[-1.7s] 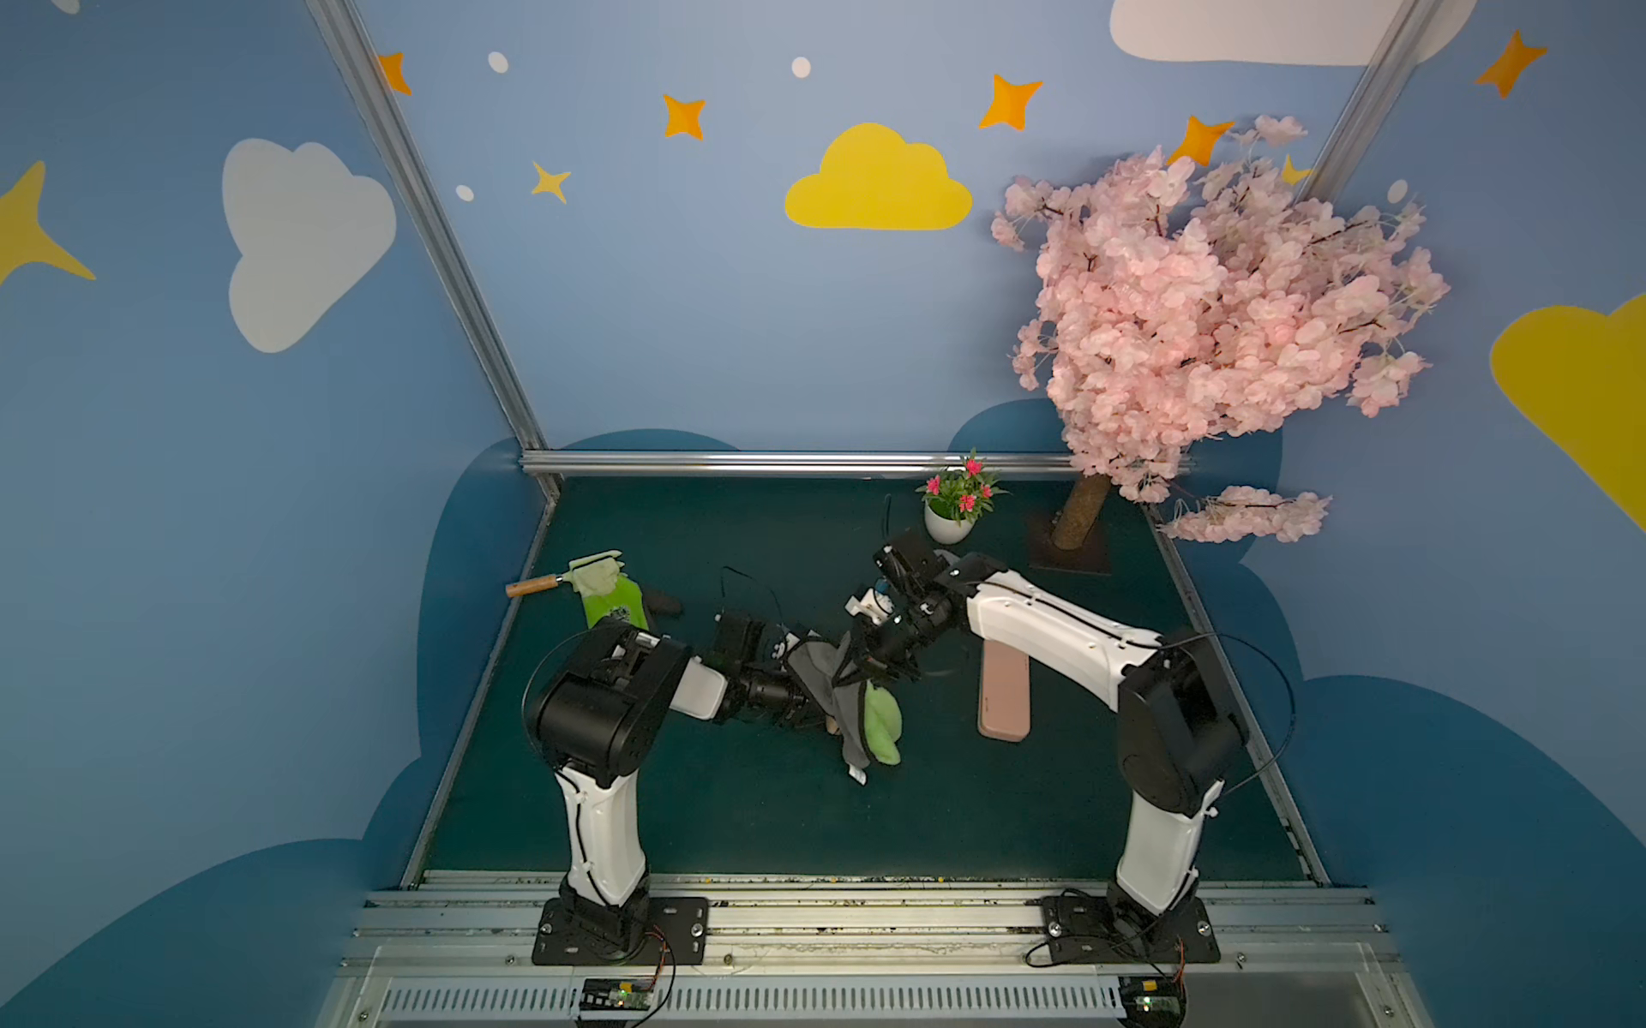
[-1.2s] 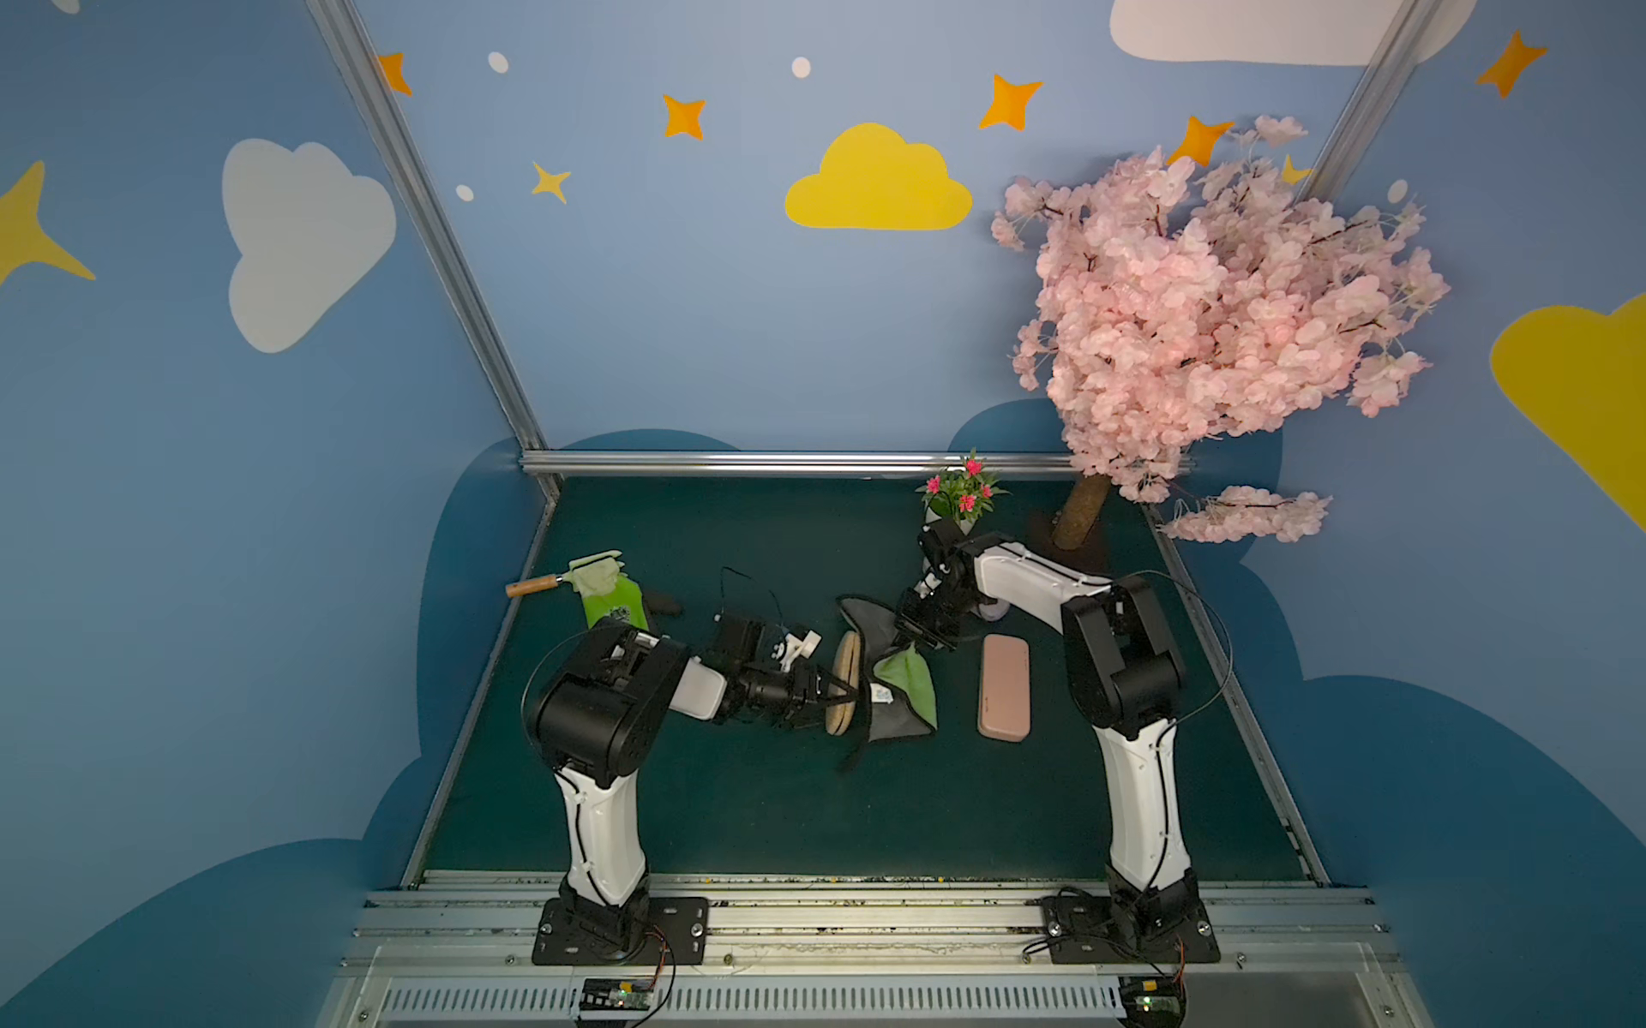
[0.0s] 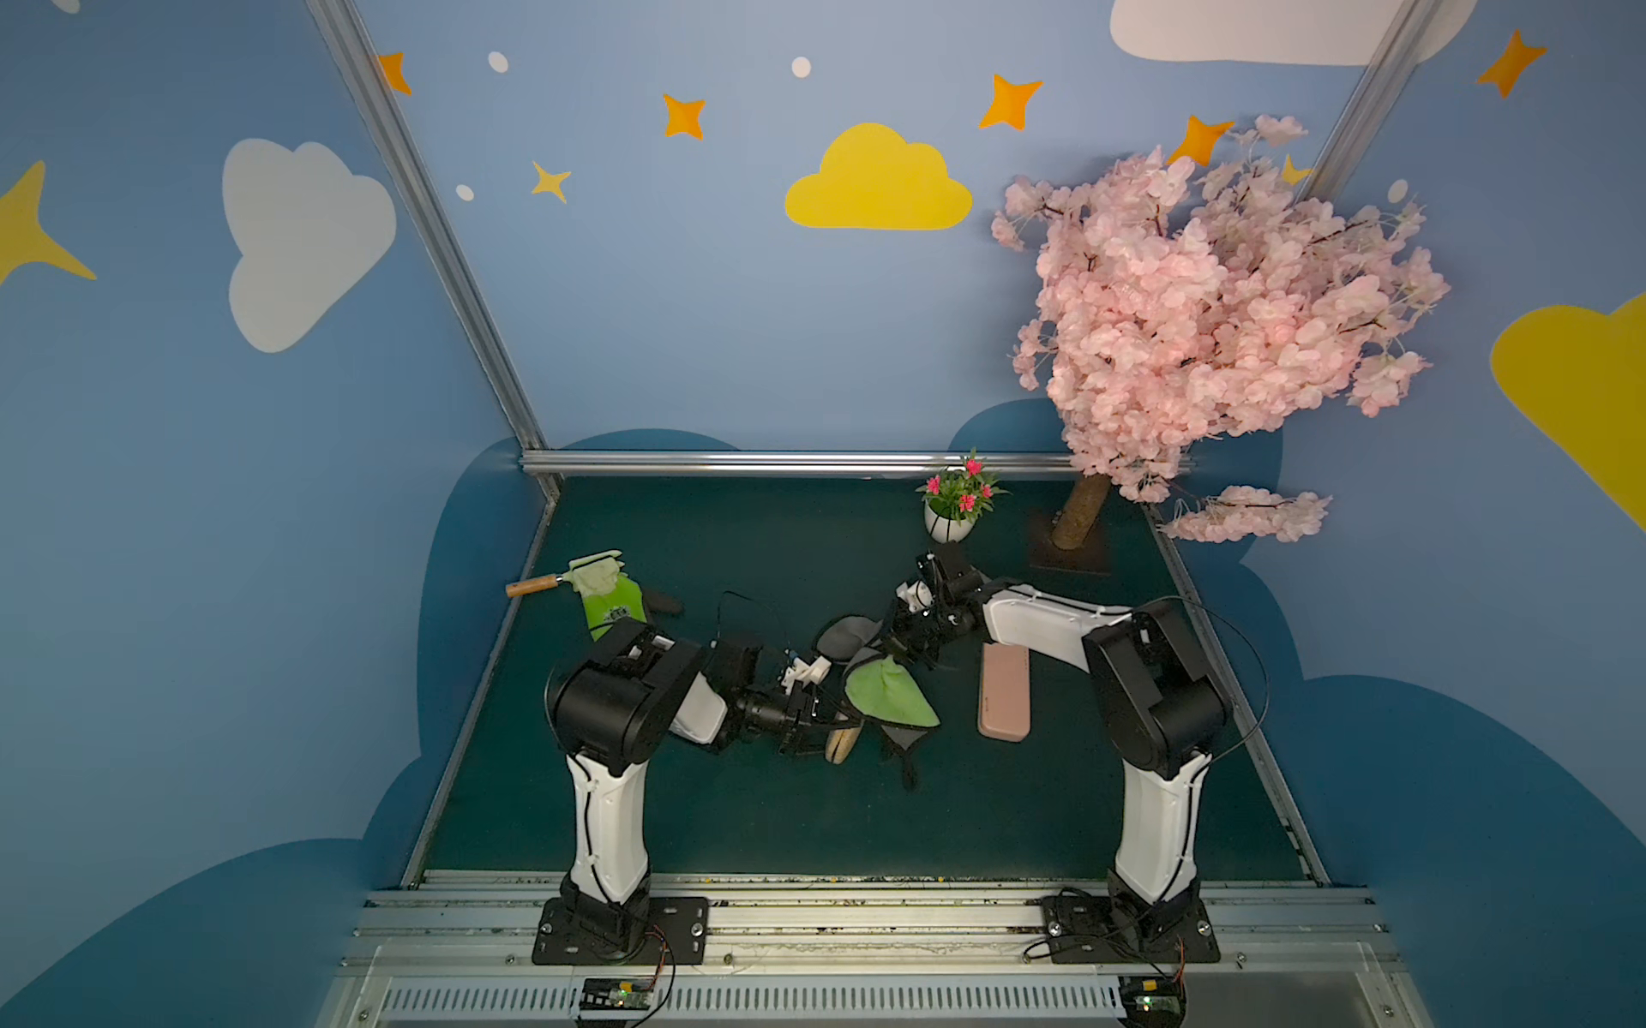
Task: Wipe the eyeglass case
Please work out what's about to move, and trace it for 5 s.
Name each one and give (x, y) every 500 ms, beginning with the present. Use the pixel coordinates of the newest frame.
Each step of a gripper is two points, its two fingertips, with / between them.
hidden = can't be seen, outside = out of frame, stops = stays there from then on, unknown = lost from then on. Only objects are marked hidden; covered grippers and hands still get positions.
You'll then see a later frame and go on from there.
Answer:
grey and green cloth: (880, 689) (882, 676) (887, 666) (873, 710) (865, 726) (867, 721) (867, 747) (882, 727) (877, 758) (905, 668) (882, 763)
tan eyeglass case: (849, 714) (846, 699) (844, 686) stops
left gripper: (859, 720)/(849, 732) (858, 703)/(847, 717) (856, 689)/(846, 704) (842, 689)/(833, 704) (831, 690)/(823, 705) (836, 687)/(827, 703) stops
right gripper: (880, 645)/(887, 653) (884, 641)/(891, 649) (887, 637)/(895, 645) (874, 684)/(884, 691) (867, 702)/(877, 708) (871, 693)/(881, 698) (866, 714)/(875, 720) (857, 693)/(865, 700) (851, 712)/(862, 720) (900, 635)/(908, 642) (854, 727)/(864, 732)

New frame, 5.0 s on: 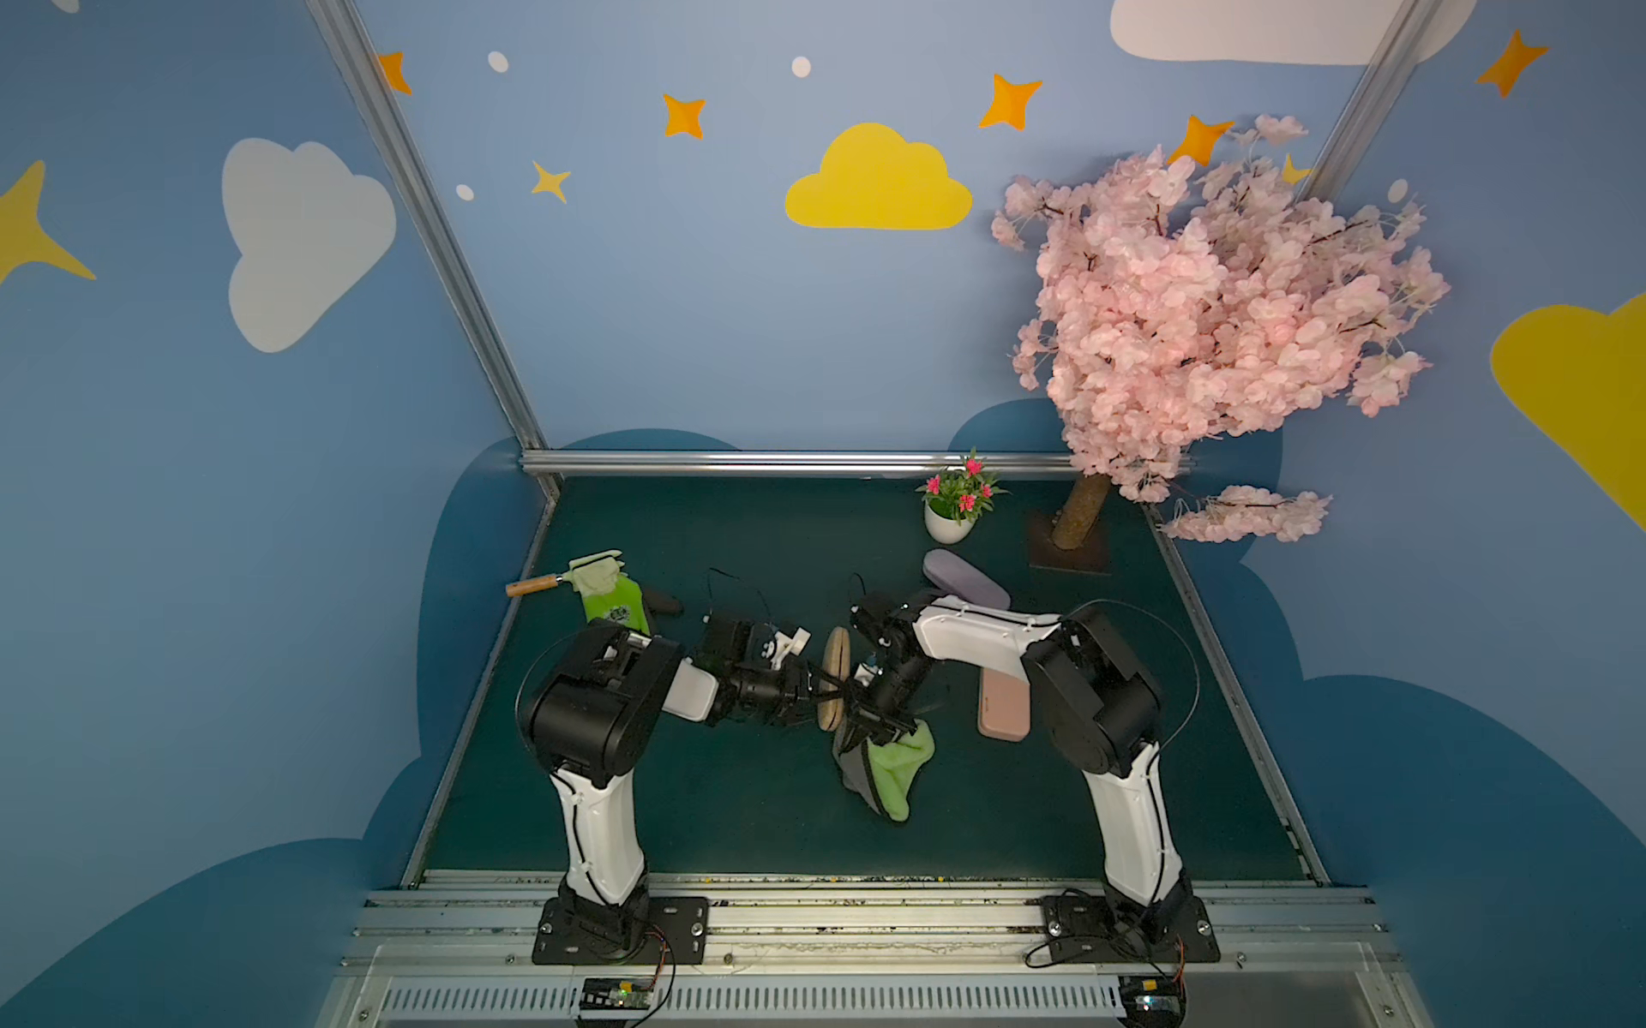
grey and green cloth: (882, 763) (914, 705) (919, 706) (939, 689) (892, 678) (903, 722) (895, 717) (887, 712) (880, 730) (900, 717) (936, 727)
tan eyeglass case: (833, 678) (857, 693) (870, 705) (867, 727) (867, 738) (854, 735) (863, 741) (872, 748) (877, 763) (880, 756) (898, 732)
left gripper: (846, 689)/(836, 702) (863, 689)/(855, 721) (879, 708)/(866, 745) (859, 714)/(867, 753) (854, 725)/(864, 761) (849, 722)/(859, 756) (859, 729)/(867, 762) (869, 735)/(874, 768) (867, 748)/(869, 786) (874, 738)/(882, 779) (890, 720)/(898, 756)
right gripper: (854, 727)/(864, 732) (901, 674)/(909, 681) (905, 672)/(915, 678) (929, 658)/(939, 666) (872, 653)/(880, 660) (898, 704)/(905, 712) (892, 703)/(900, 711) (887, 702)/(895, 709) (880, 714)/(887, 722) (898, 704)/(905, 712) (929, 707)/(936, 714)

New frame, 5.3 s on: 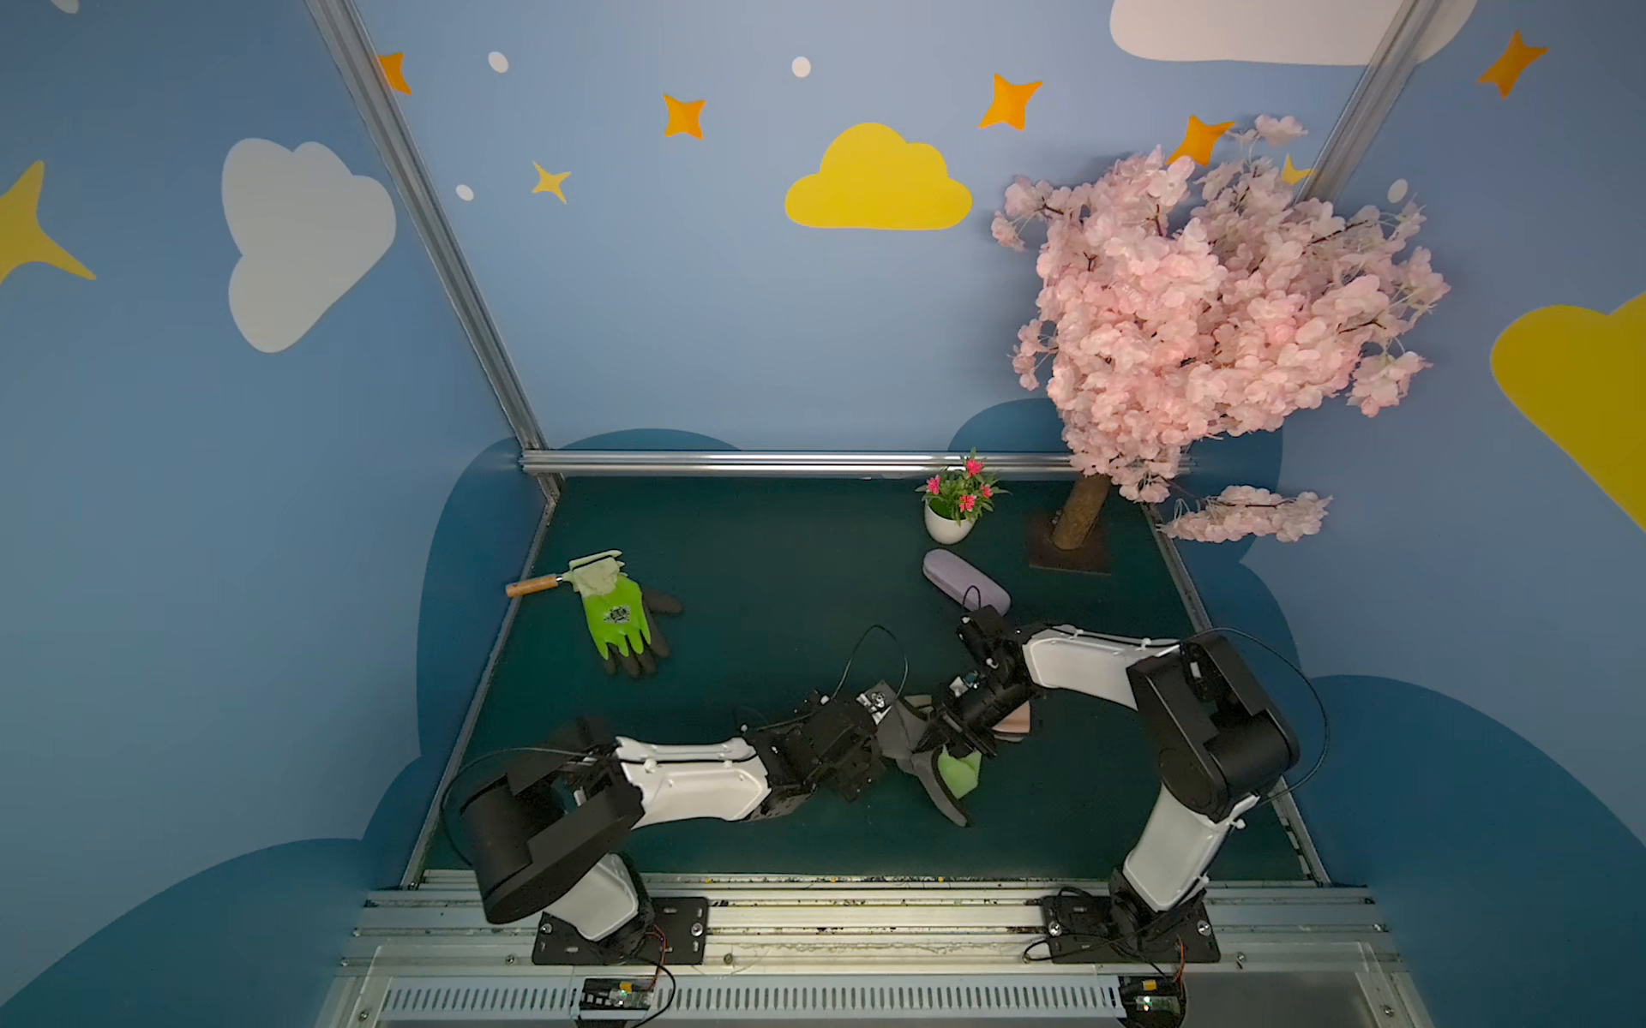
grey and green cloth: (931, 753) (918, 717) (925, 696) (932, 690) (932, 696) (922, 688) (930, 634) (967, 578) (996, 586) (1008, 574) (995, 606)
tan eyeglass case: (898, 722) (874, 727) (878, 722) (883, 719) (887, 717) (886, 717) (891, 715) (923, 715) (953, 728) (944, 746) (941, 756)
left gripper: (882, 717)/(890, 756) (844, 717)/(856, 750) (847, 720)/(861, 754) (859, 718)/(875, 749) (873, 712)/(891, 740) (871, 712)/(889, 740) (873, 710)/(891, 739) (903, 708)/(921, 740) (932, 712)/(949, 745) (900, 713)/(914, 744) (858, 691)/(864, 723)
right gripper: (926, 738)/(934, 745) (916, 704)/(923, 712) (924, 677)/(931, 685) (929, 668)/(937, 675) (927, 675)/(935, 683) (917, 666)/(926, 674) (926, 608)/(935, 616) (967, 545)/(974, 553) (997, 550)/(1005, 558) (997, 536)/(1006, 542) (970, 568)/(980, 573)

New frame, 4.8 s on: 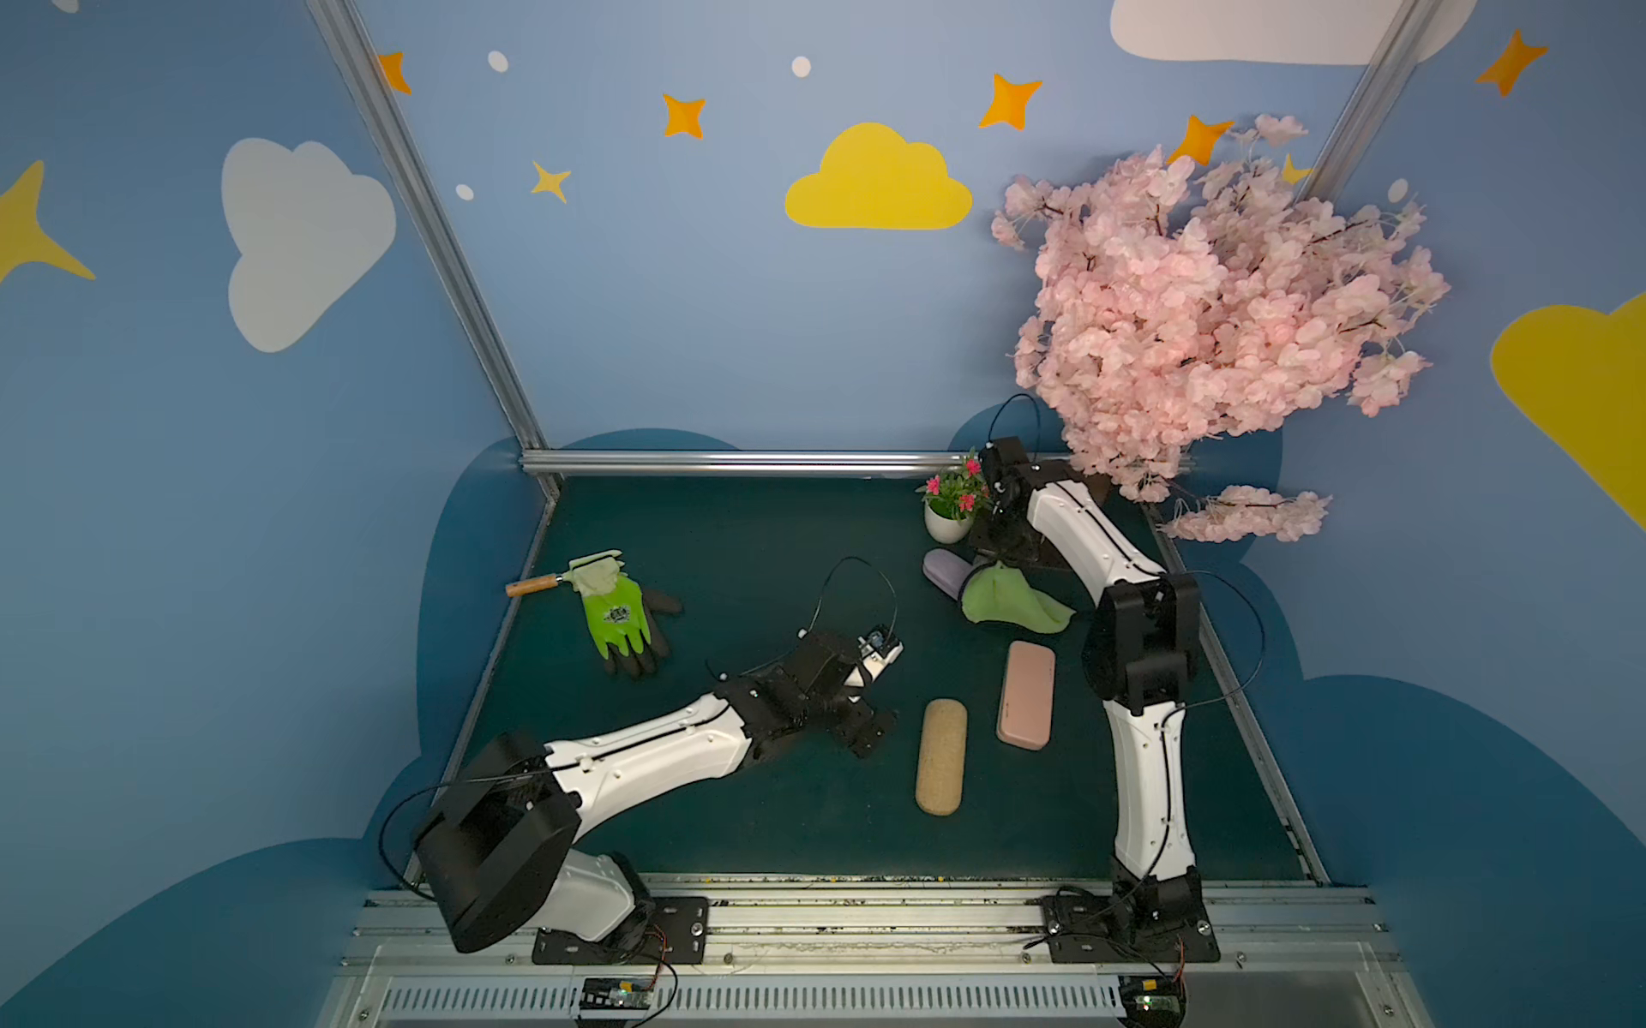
grey and green cloth: (1011, 594) (972, 625) (950, 623) (929, 622) (927, 754) (956, 742) (958, 708) (949, 699) (934, 669) (927, 649) (923, 660)
lavender eyeglass case: (967, 583) (923, 617) (876, 641) (828, 666) (828, 666) (828, 666) (828, 666) (828, 666) (828, 669) (837, 686) (848, 707)
left gripper: (869, 707)/(882, 738) (841, 668)/(836, 702) (818, 659)/(810, 694) (795, 650)/(784, 686) (805, 642)/(790, 675) (825, 651)/(806, 684) (822, 655)/(806, 691) (815, 655)/(812, 690) (816, 658)/(820, 693) (822, 673)/(819, 707) (831, 690)/(814, 723)
right gripper: (988, 553)/(998, 558) (944, 591)/(954, 596) (931, 596)/(941, 601) (918, 601)/(929, 607) (927, 721)/(938, 725) (950, 707)/(960, 710) (947, 678)/(957, 680) (939, 671)/(949, 675) (930, 642)/(940, 647) stops

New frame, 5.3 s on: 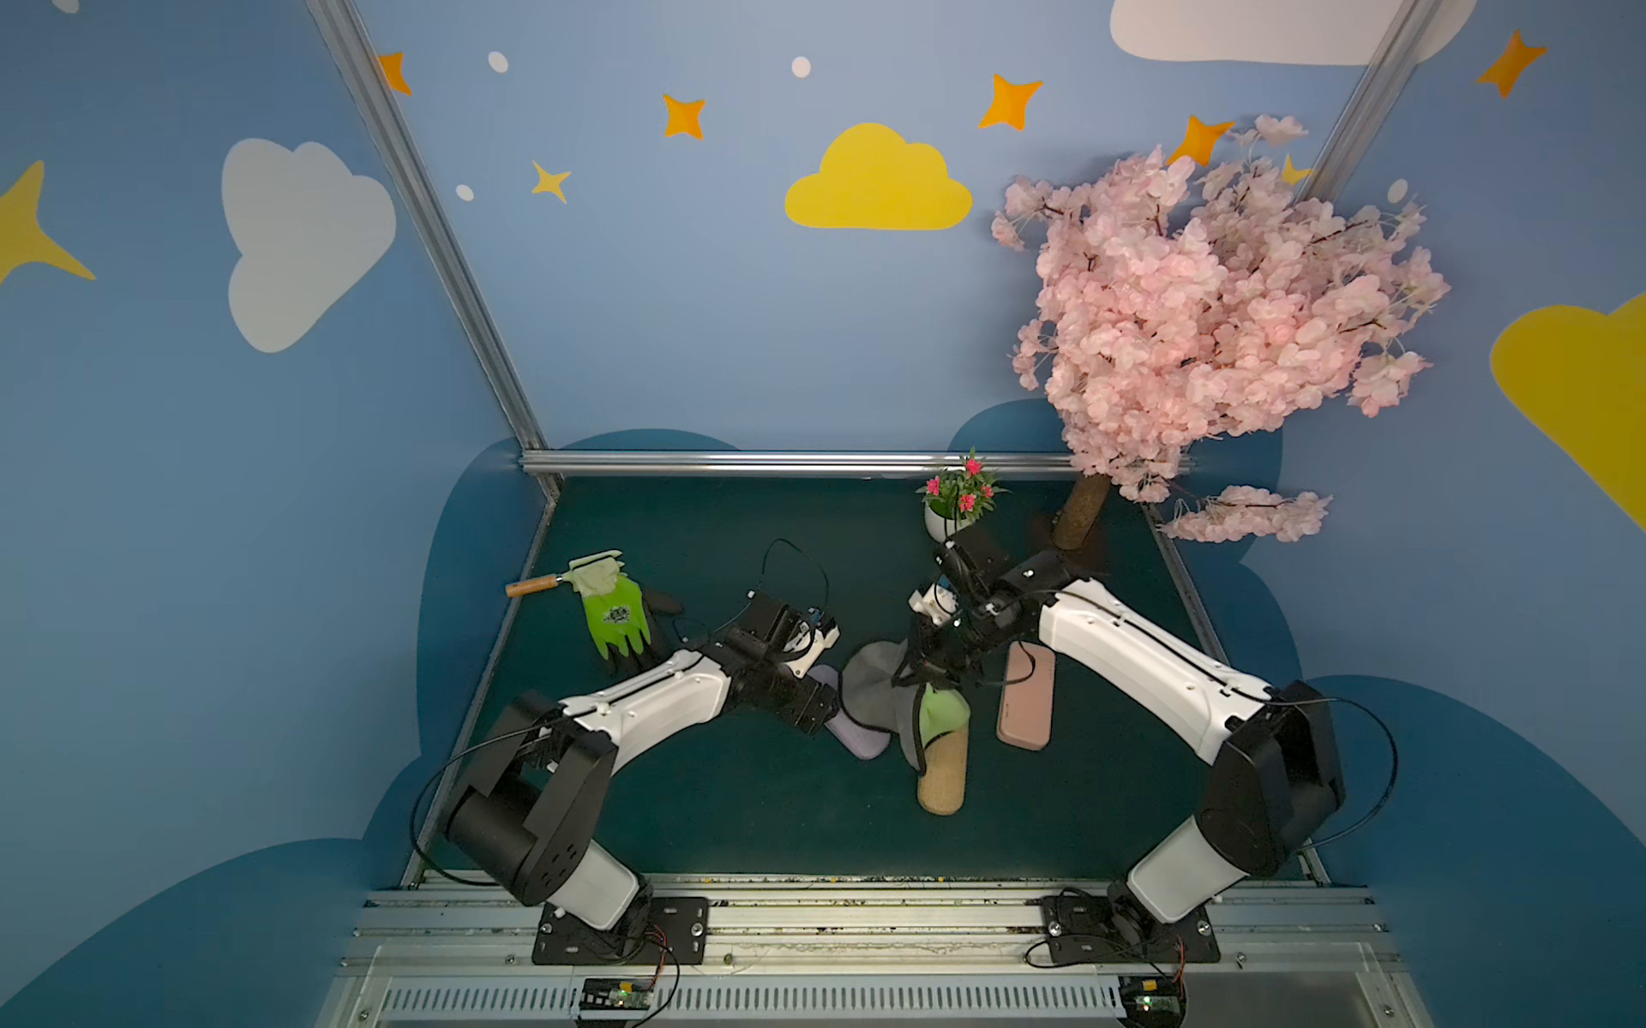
grey and green cloth: (905, 699) (918, 681) (910, 753) (905, 696) (897, 686) (888, 707) (880, 727) (916, 663) (858, 676) (844, 676) (858, 675)
right gripper: (900, 673)/(910, 678) (921, 655)/(931, 660) (872, 727)/(882, 732) (885, 669)/(895, 674) (880, 656)/(890, 661) (863, 675)/(873, 680) (846, 694)/(856, 699) (903, 645)/(913, 648) (846, 659)/(857, 664) (835, 666)/(845, 669) (853, 662)/(863, 666)

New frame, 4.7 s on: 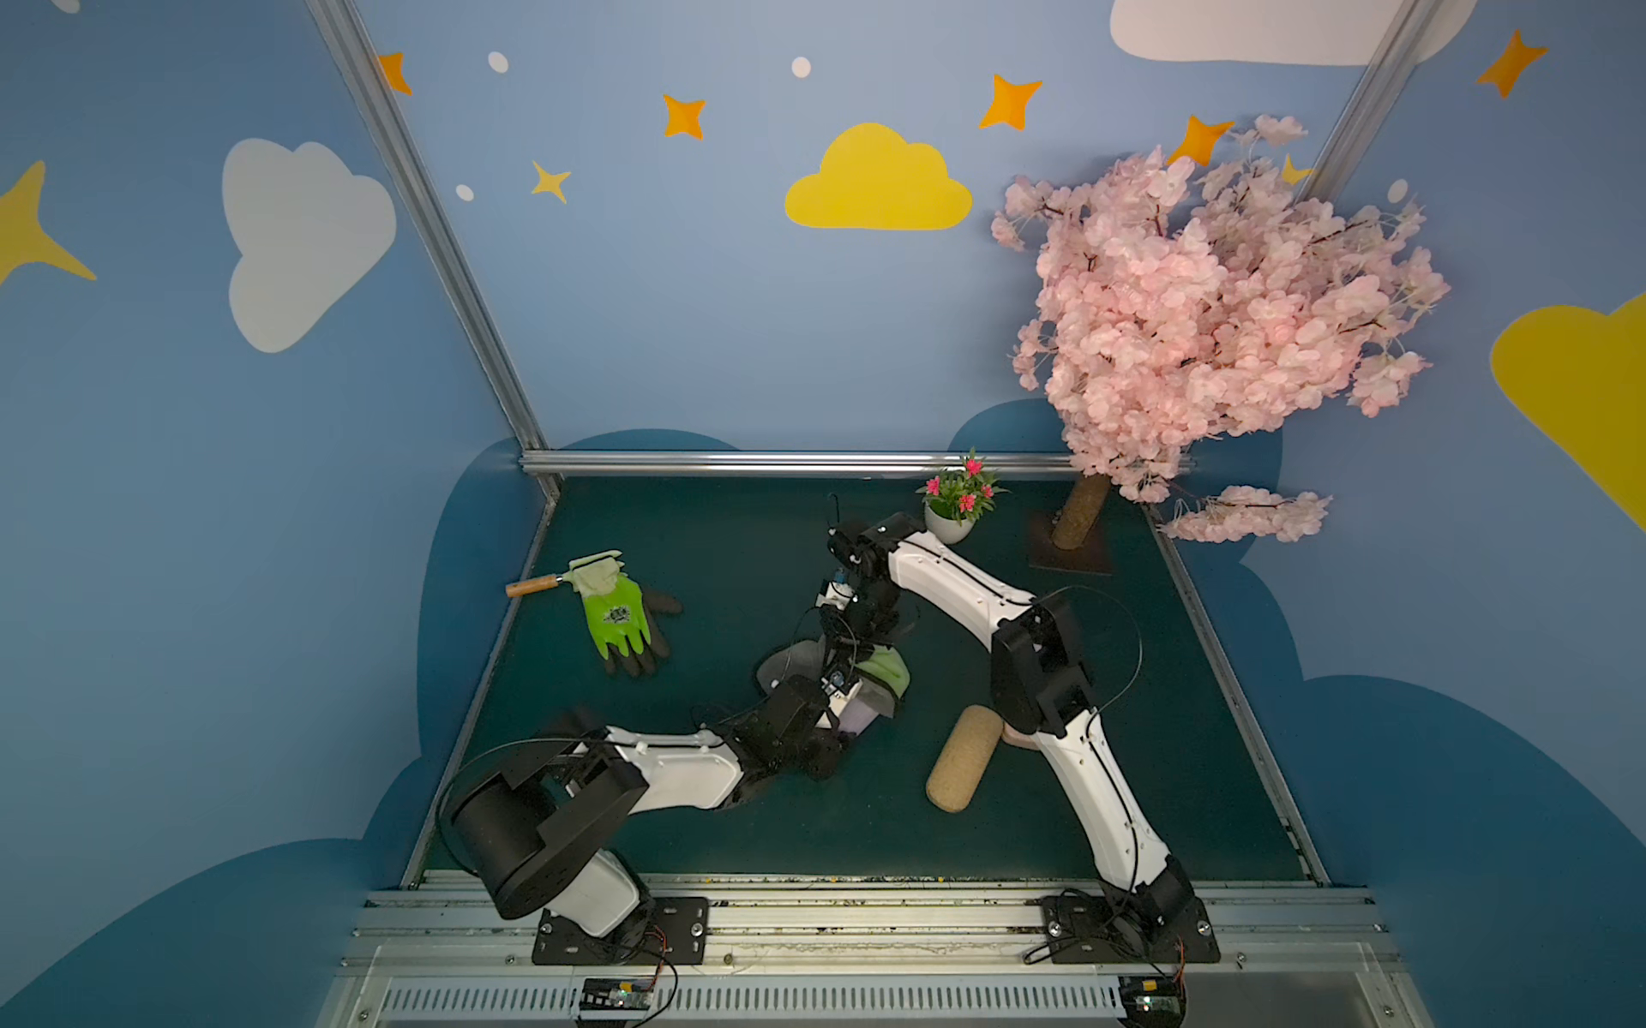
grey and green cloth: (838, 676) (872, 675) (905, 674) (880, 716) (879, 705) (874, 726) (871, 715) (870, 693) (869, 694) (886, 685) (897, 677)
lavender eyeglass case: (849, 714) (844, 703) (840, 691) (835, 684) (833, 682) (835, 681) (834, 683) (831, 686) (831, 691) (833, 705) (837, 715)
right gripper: (831, 668)/(841, 671) (868, 659)/(878, 662) (906, 649)/(916, 654) (878, 682)/(889, 685) (874, 661)/(885, 666) (867, 684)/(877, 689) (859, 678)/(869, 683) (853, 661)/(863, 666) (838, 660)/(849, 666) (874, 654)/(885, 657) (891, 646)/(902, 650)

